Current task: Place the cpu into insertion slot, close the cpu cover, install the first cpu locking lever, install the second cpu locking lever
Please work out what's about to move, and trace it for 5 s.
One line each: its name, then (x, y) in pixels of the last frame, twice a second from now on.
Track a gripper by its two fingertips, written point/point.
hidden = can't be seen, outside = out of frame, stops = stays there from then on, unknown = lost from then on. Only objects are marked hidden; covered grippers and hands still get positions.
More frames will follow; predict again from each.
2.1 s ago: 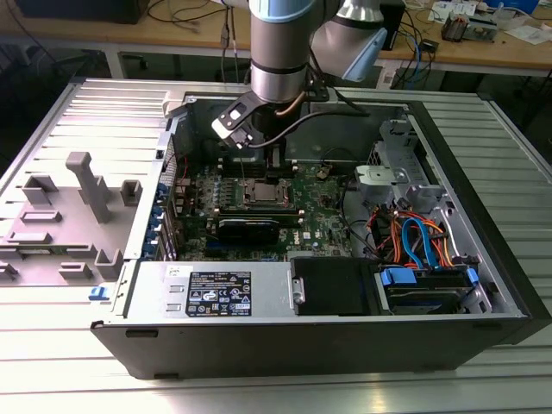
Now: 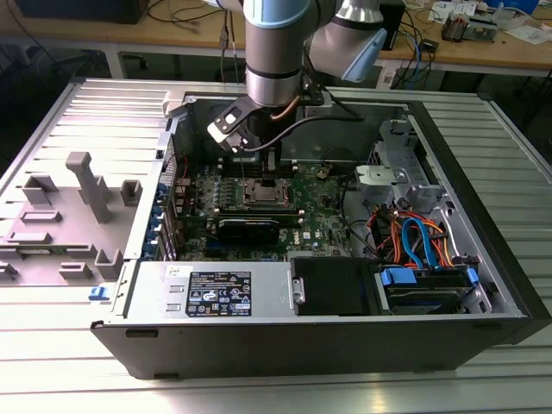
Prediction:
gripper: (267, 185)/(267, 185) (260, 186)/(260, 186) (253, 191)/(253, 190) (254, 188)/(254, 188) (266, 188)/(266, 188) (269, 188)/(269, 188) (269, 188)/(269, 188) (269, 188)/(269, 188) (269, 188)/(269, 188) (269, 184)/(269, 183) (270, 177)/(270, 177)

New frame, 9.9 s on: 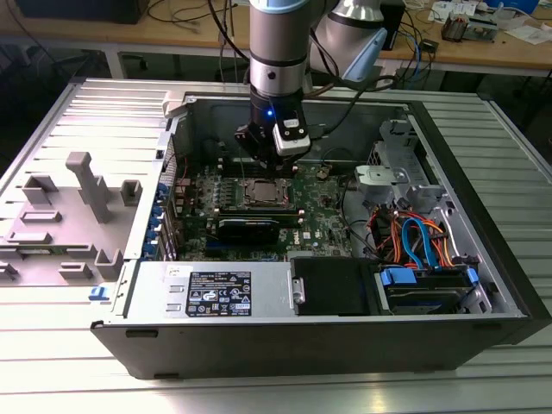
gripper: (271, 177)/(271, 177) (271, 177)/(271, 177) (271, 177)/(270, 177) (270, 177)/(270, 177) (269, 177)/(269, 177) (266, 175)/(265, 175) (262, 172)/(262, 172) (253, 171)/(253, 171) (243, 170)/(243, 170) (237, 169)/(237, 169) (234, 167)/(234, 167)

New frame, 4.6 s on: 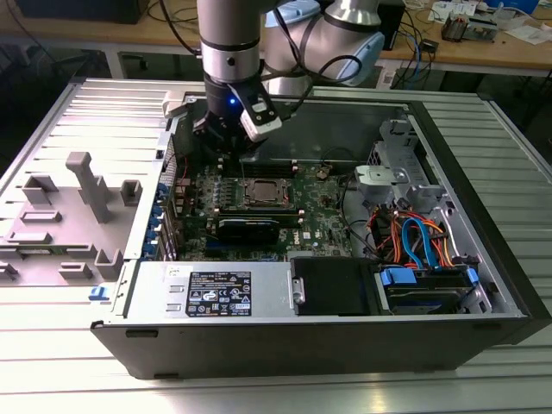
thin metal cpu locking lever: (242, 171) (242, 171) (242, 171) (242, 171) (246, 170) (250, 169) (252, 169) (254, 169) (256, 169) (257, 170) (260, 172)
gripper: (236, 168)/(236, 168) (234, 166)/(234, 166) (232, 163)/(232, 163) (232, 160)/(231, 160) (238, 158)/(237, 158) (247, 158)/(247, 158) (249, 159)/(248, 159) (253, 160)/(252, 160) (256, 163)/(256, 163) (261, 166)/(261, 166) (263, 167)/(262, 167)

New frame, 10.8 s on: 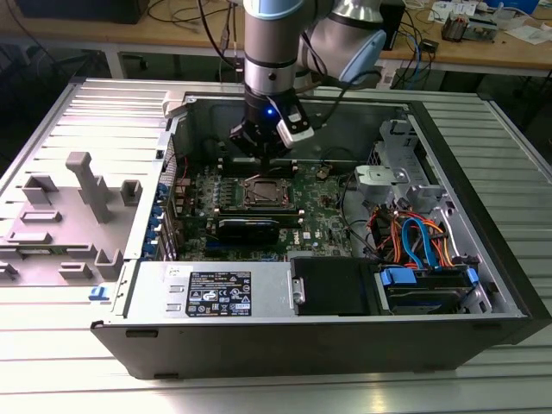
gripper: (264, 171)/(264, 171) (267, 173)/(267, 173) (271, 174)/(270, 174) (272, 175)/(272, 175) stops

